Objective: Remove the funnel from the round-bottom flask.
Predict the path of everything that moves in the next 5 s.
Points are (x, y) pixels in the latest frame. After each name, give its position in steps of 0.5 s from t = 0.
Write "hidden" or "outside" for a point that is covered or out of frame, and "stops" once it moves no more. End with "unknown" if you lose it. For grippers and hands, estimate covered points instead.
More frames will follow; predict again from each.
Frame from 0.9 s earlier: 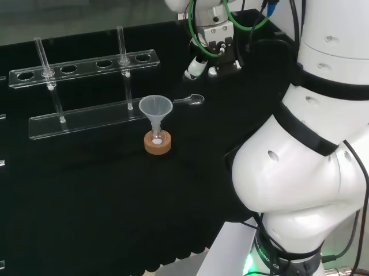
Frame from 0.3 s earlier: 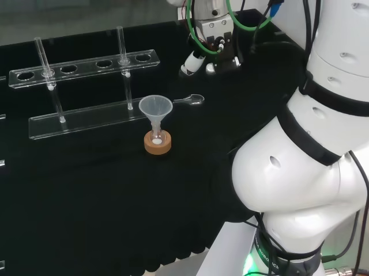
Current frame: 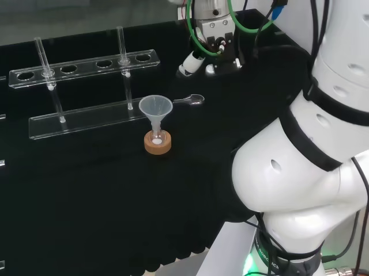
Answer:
translucent plastic funnel: (156, 110) (156, 110) (156, 110) (156, 110) (156, 110) (156, 110) (156, 110) (156, 110) (154, 110) (148, 101) (150, 100)
robot's hand: (187, 59) (163, 69) (152, 84) (147, 90) (144, 101) (143, 104) (146, 105) (147, 110) (147, 110) (152, 104) (150, 95)

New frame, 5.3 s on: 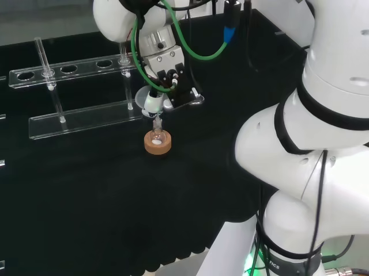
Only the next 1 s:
translucent plastic funnel: (152, 101) (157, 105) (153, 73)
robot's hand: (155, 102) (161, 104) (159, 74)

